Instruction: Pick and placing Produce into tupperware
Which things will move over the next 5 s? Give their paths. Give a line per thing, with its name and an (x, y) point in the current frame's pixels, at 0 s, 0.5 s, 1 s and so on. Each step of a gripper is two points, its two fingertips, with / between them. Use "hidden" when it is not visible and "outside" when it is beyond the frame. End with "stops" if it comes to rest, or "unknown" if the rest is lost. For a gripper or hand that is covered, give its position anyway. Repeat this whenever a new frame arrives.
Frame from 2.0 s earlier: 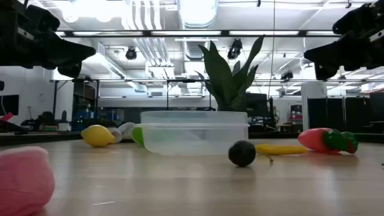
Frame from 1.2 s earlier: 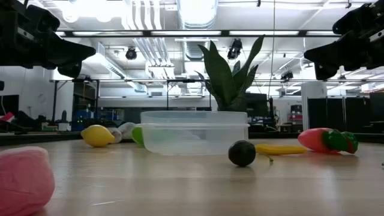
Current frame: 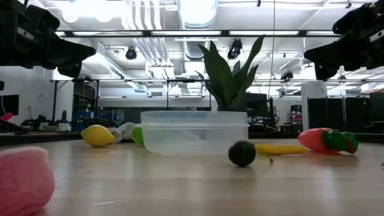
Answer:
robot's right gripper: (305, 56)/(305, 56) (305, 56)/(305, 56) (305, 56)/(305, 56) (305, 56)/(305, 56) (305, 56)/(305, 56) (305, 56)/(305, 56) (305, 56)/(305, 56) (304, 46)/(304, 46) outside outside (287, 16)/(293, 21)

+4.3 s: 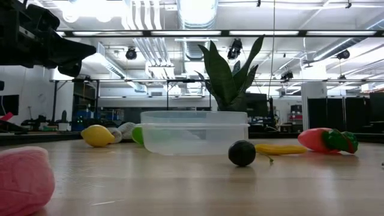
orange toy carrot with green top: (328, 141) (328, 141) (328, 141) (328, 141) (331, 141) (337, 141) (337, 138) (337, 136) (332, 130) (279, 84) (226, 72)
robot's right gripper: outside outside (294, 43)/(302, 43) (301, 90)/(317, 90) (301, 135)/(322, 137) (312, 148)/(333, 149) (319, 149)/(330, 149) (322, 149)/(331, 149) (314, 141)/(322, 142) (276, 103)/(284, 107) (204, 71)/(212, 76)

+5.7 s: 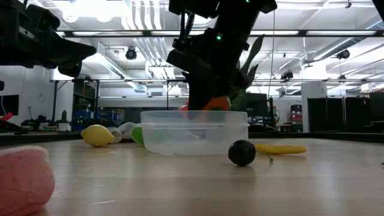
orange toy carrot with green top: (205, 109) (205, 130) (207, 136) stops
yellow toy corn: (279, 149) (279, 149) (279, 149) (279, 149) (279, 149) (279, 149) (279, 148) (258, 110) (232, 76) (213, 94) (210, 113)
robot's right gripper: (193, 117)/(200, 117) (191, 119)/(203, 118) (193, 60)/(202, 67) (265, 75)/(263, 78) (279, 139)/(278, 135) (279, 157)/(279, 154) (286, 160)/(286, 160) (282, 131)/(282, 131) (229, 72)/(229, 72) (208, 101)/(208, 101) (208, 118)/(208, 118)

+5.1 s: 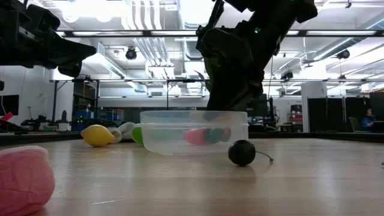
yellow toy corn: (209, 116) (213, 142) stops
red toy strawberry: hidden hidden hidden hidden hidden hidden hidden hidden hidden (215, 104) (210, 129)
robot's right gripper: (208, 118)/(209, 119) (201, 110)/(207, 114) (277, 32)/(281, 41) outside outside outside outside outside (263, 71)/(263, 71) (201, 102)/(201, 102) (199, 115)/(199, 115)

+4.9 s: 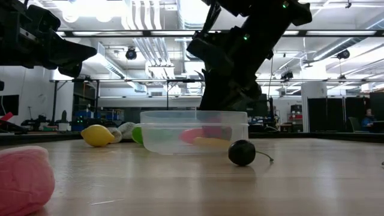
dark cherry with stem: (242, 153) (242, 153) (242, 153) (242, 153) (242, 153) (242, 153) (242, 153) (221, 151) (221, 152) (201, 115) (187, 89)
red toy strawberry: (212, 128) (203, 133) (199, 136) stops
robot's right gripper: (200, 118)/(200, 118) (187, 102)/(194, 105) (235, 50)/(231, 62) (249, 99)/(241, 105) (251, 161)/(245, 151) (244, 161)/(241, 153) (243, 161)/(243, 157) (246, 161)/(246, 160) (243, 158)/(243, 158) (222, 130)/(222, 130) (201, 96)/(201, 96)

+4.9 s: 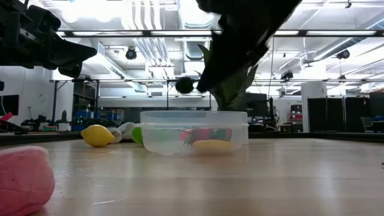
dark cherry with stem: (185, 85) (194, 104) (203, 122) (209, 137) stops
robot's right gripper: (200, 90)/(200, 90) (205, 109)/(205, 109) (208, 111)/(208, 111) (207, 101)/(209, 102) outside/(285, 5) outside/(371, 116) outside outside outside outside outside

